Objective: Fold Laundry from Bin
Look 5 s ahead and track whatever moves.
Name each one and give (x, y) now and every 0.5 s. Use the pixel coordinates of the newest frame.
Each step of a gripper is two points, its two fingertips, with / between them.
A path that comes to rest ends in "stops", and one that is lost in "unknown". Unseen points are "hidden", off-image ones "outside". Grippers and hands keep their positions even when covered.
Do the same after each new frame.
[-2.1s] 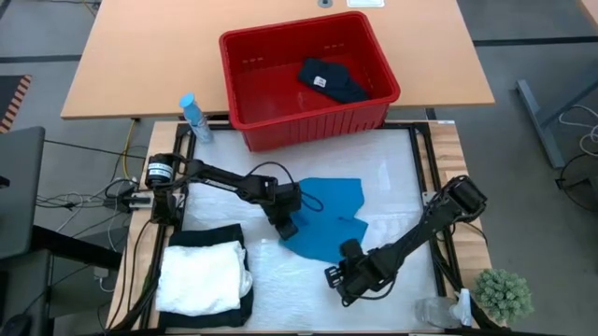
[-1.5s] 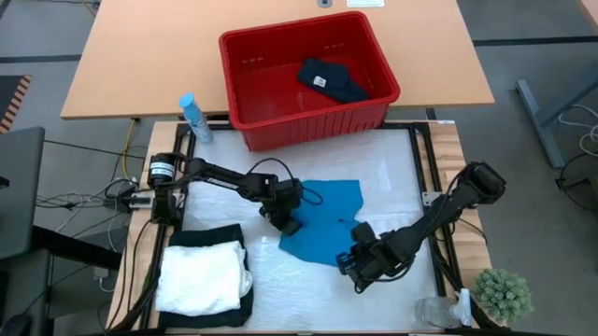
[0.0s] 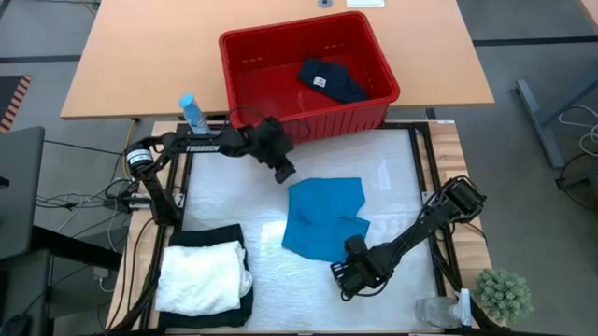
robot's left gripper: (295, 167)/(297, 171) (294, 179)/(295, 191) (291, 187)/(292, 195) (291, 192)/(291, 193) (288, 192)/(288, 192) (288, 191)/(289, 192) (289, 191)/(289, 191) (292, 189)/(292, 189) (294, 181)/(294, 181) stops
robot's right gripper: (351, 262)/(353, 261) (351, 262)/(352, 262) (350, 263)/(351, 262) (348, 240)/(349, 239) (365, 184)/(368, 182) (352, 183)/(357, 174) (357, 187)/(360, 180) (358, 180)/(358, 179) (356, 181)/(357, 180) (351, 194)/(351, 194) (347, 215)/(347, 214)

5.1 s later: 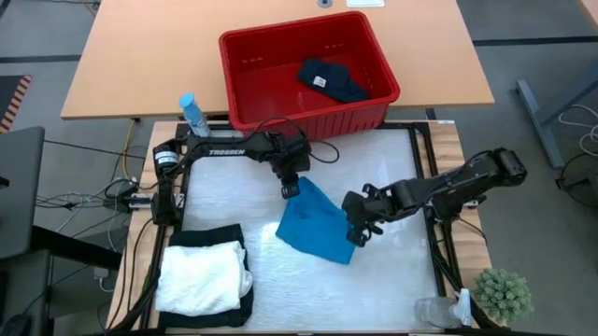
blue garment: (315, 222) (310, 215) (307, 225) (305, 234) (303, 240) (300, 245) (303, 253) (307, 261) (308, 261) (311, 260) (313, 259)
robot's left gripper: (297, 182)/(297, 182) (298, 175)/(298, 176) (287, 188)/(287, 188) (285, 203)/(285, 203) (278, 216)/(278, 217) (273, 231)/(273, 231) (280, 251)/(280, 251) (289, 274)/(288, 276) (293, 276)/(292, 278) (297, 275)/(295, 277) (298, 275)/(296, 277)
robot's right gripper: (347, 219)/(348, 218) (341, 224)/(341, 223) (330, 245)/(331, 244) (330, 250)/(330, 249) (330, 253)/(330, 252) (331, 255)/(331, 254) (338, 254)/(338, 253) (339, 251)/(339, 250) (336, 244)/(337, 240) (348, 235)/(351, 226) (338, 276)/(336, 265)

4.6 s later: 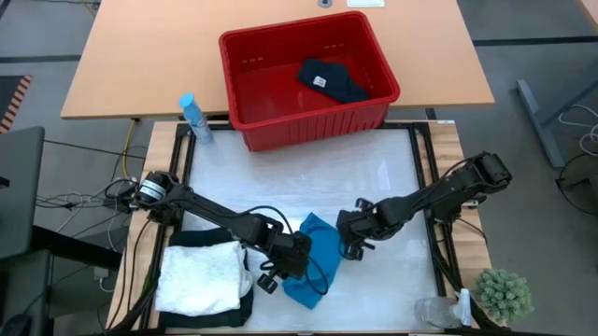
blue garment: (312, 259) (313, 259) (314, 259) (314, 259) (314, 259) (314, 258) (316, 255) (317, 252) (316, 252) (315, 251) (313, 247)
robot's left gripper: (298, 275)/(297, 277) (298, 275)/(296, 277) (297, 275)/(296, 277) (298, 273)/(297, 275) (298, 272)/(297, 274) (296, 270)/(295, 272) (295, 267)/(294, 269) (295, 266)/(294, 268) (295, 268)/(293, 271) (301, 263)/(294, 276) (311, 287)/(310, 288)
robot's right gripper: (345, 238)/(348, 228) (339, 276)/(337, 265) (344, 266)/(343, 255) (350, 255)/(347, 245) (348, 253)/(346, 243) (351, 247)/(350, 245) (350, 240)/(350, 240) (350, 230)/(350, 230) (345, 232)/(345, 232) (341, 232)/(341, 232) (337, 224)/(337, 224)

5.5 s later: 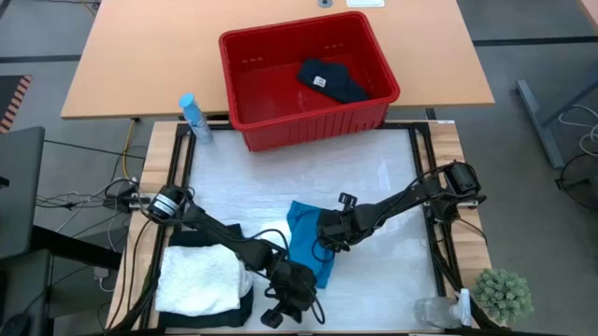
blue garment: (311, 243) (311, 241) (304, 229) (301, 224) (300, 224) (300, 223) (300, 223) stops
robot's left gripper: (302, 322)/(302, 322) (309, 281)/(309, 281) (276, 254)/(276, 254) (301, 263)/(301, 263) (297, 260)/(297, 260) (298, 263)/(298, 263) (294, 263)/(294, 263) (285, 261)/(285, 261) (281, 258)/(281, 258) stops
robot's right gripper: (331, 218)/(331, 218) (330, 218)/(331, 218) (332, 222)/(333, 222) (331, 222)/(331, 222) (328, 219)/(328, 219) (326, 219)/(326, 219) (327, 218)/(327, 217) (339, 211)/(339, 211) (345, 221)/(345, 221) (347, 224)/(347, 224) (352, 231)/(351, 225)

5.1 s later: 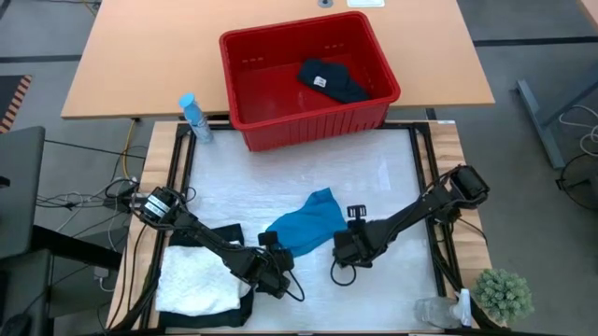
robot's right gripper: (353, 233)/(352, 226) (314, 255)/(312, 242) (295, 256)/(293, 244) (291, 250)/(289, 238) (288, 246)/(288, 240) (289, 253)/(289, 253) (289, 249)/(289, 239) (288, 250)/(287, 236) (288, 246)/(288, 244) (290, 251)/(290, 250) (292, 258)/(292, 258)

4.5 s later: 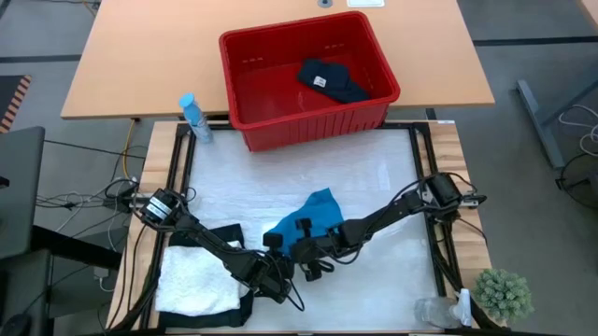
blue garment: (306, 225) (309, 231) (309, 233) (309, 235) (308, 237) (308, 239) (308, 241) (309, 244) (309, 247) stops
robot's left gripper: (286, 257)/(286, 257) (287, 258)/(287, 258) (285, 267)/(285, 267) (280, 280)/(280, 280) (289, 266)/(289, 266) (286, 257)/(286, 257) (290, 263)/(290, 263) (287, 265)/(287, 265) (291, 268)/(291, 268) (290, 274)/(290, 274) (286, 275)/(286, 275)
robot's right gripper: (290, 251)/(290, 250) (292, 258)/(292, 258) (292, 259)/(292, 259) (292, 260)/(292, 260) (295, 257)/(295, 257) (290, 262)/(290, 262) (293, 267)/(293, 266) (297, 276)/(295, 273) (298, 277)/(294, 270) (310, 270)/(305, 260) (327, 230)/(326, 221)

